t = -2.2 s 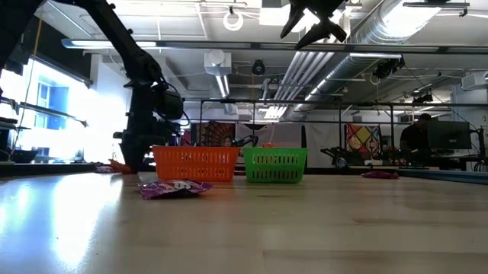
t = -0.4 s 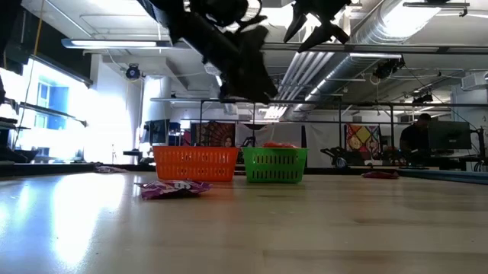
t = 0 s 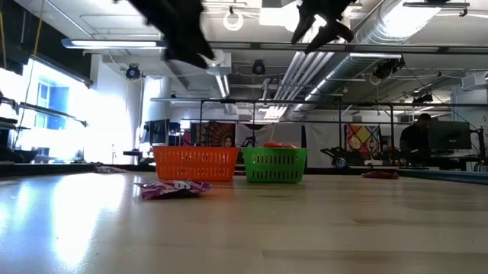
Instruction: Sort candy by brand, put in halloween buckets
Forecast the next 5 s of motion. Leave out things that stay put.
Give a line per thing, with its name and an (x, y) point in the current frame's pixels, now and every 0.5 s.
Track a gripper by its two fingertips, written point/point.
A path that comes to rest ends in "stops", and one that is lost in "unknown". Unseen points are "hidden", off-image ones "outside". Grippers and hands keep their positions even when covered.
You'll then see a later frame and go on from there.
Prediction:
purple candy packet: (174, 189) (174, 189) (174, 189) (176, 189) (180, 187) (184, 185) (187, 183) (182, 185) stops
robot's left gripper: (208, 67)/(214, 59) (162, 93)/(148, 83) (203, 154)/(180, 151) (200, 178)/(178, 177) (208, 175)/(188, 172) (211, 168)/(192, 163) (214, 190)/(197, 188) (208, 168)/(207, 168) (206, 116)/(204, 114) (163, 157)/(139, 153) (178, 184)/(140, 194)
robot's right gripper: (294, 45)/(306, 54) (316, 44)/(329, 56) (354, 24)/(369, 38) (363, 8)/(375, 25) outside/(360, 13) outside/(349, 8) outside/(347, 8) stops

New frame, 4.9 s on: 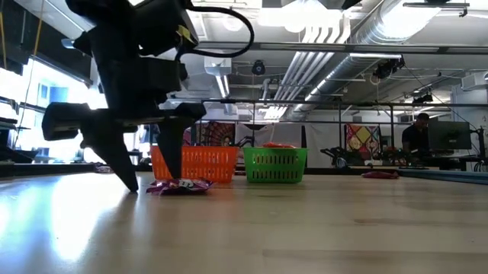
purple candy packet: (180, 186) (185, 186) (195, 159) (200, 98) (203, 108) hidden hidden hidden hidden hidden hidden
robot's left gripper: (178, 181)/(140, 191) (189, 191)/(164, 199) (179, 194)/(178, 195) (197, 61)/(197, 61) (187, 121)/(187, 121) (185, 117)/(184, 116) (0, 70)/outside outside outside outside outside
robot's right gripper: outside/(345, 9) outside/(339, 8) outside/(336, 18) outside/(330, 15) (302, 4)/(319, 22) (301, 4)/(317, 22) (302, 4)/(317, 22) (299, 12)/(313, 28) (298, 16)/(311, 31) stops

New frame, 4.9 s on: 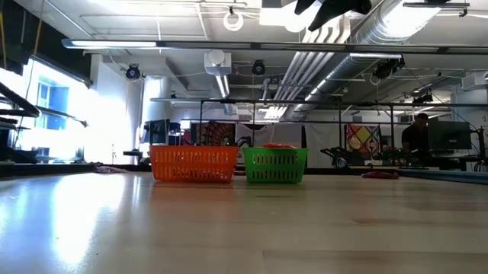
dark red candy packet: hidden hidden (120, 49) (186, 103) hidden hidden hidden hidden hidden hidden hidden
robot's left gripper: outside outside (134, 46)/(134, 46) (202, 93)/(202, 93) (200, 99)/(204, 96) (96, 71)/(96, 51) outside outside outside outside outside
robot's right gripper: (298, 16)/(311, 31) (300, 17)/(313, 32) (299, 17)/(313, 32) (283, 5)/(298, 22) (283, 5)/(298, 22) (283, 5)/(298, 22) (289, 13)/(302, 28) (298, 22)/(307, 35) (297, 20)/(307, 34) (294, 17)/(305, 33) (294, 17)/(305, 33)

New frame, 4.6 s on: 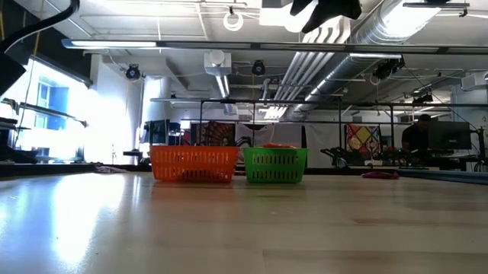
magenta candy packet: (111, 170) (111, 170) (111, 170) (111, 170) (111, 170) (111, 170) (111, 170) (111, 170) (111, 170) (117, 170) (133, 171)
robot's left gripper: outside outside (89, 71)/(89, 71) (182, 89)/(182, 89) (190, 93)/(192, 91) (162, 108)/(171, 108) (116, 142)/(129, 144) (115, 153)/(115, 153) (114, 158)/(114, 158) (107, 170)/(107, 170) (118, 177)/(118, 177)
robot's right gripper: (294, 17)/(305, 33) (294, 17)/(305, 33) (294, 17)/(305, 33) (293, 20)/(304, 34) (291, 20)/(305, 34) (299, 38)/(314, 48) (288, 61)/(297, 68) (289, 62)/(298, 70) (287, 60)/(297, 69) stops

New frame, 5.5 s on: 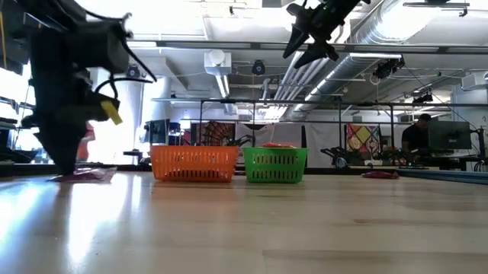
magenta candy packet: (85, 176) (70, 178) (71, 178) (72, 177) (77, 177) (79, 178) (79, 178) (79, 178) (86, 171) (124, 144) (162, 117)
robot's left gripper: (68, 176)/(68, 176) (90, 129)/(90, 128) (113, 148)/(108, 141) (120, 175)/(103, 173) (111, 183)/(109, 183) (126, 137)/(126, 137) (79, 148)/(79, 143) (77, 172)/(88, 169) (74, 183)/(82, 184) (108, 158)/(108, 158) (148, 85)/(148, 85)
robot's right gripper: (284, 58)/(294, 67) (283, 57)/(293, 66) (281, 55)/(291, 65) (277, 49)/(287, 60) (280, 52)/(290, 63) (282, 55)/(292, 64) stops

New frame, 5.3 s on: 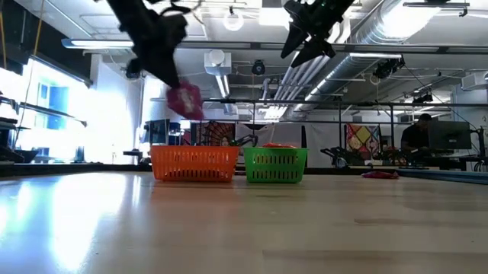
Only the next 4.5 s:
magenta candy packet: (185, 101) (195, 132) hidden hidden hidden hidden hidden hidden hidden hidden
robot's left gripper: (177, 88)/(177, 88) (192, 121)/(193, 120) (201, 100)/(210, 93) (225, 136)/(236, 132) (223, 173)/(233, 171) (232, 158)/(235, 157) (239, 170)/(239, 170) (255, 158)/(255, 158) (244, 170)/(244, 170) (202, 182)/(202, 182)
robot's right gripper: (283, 58)/(292, 67) (288, 55)/(297, 64) (292, 54)/(302, 63) stops

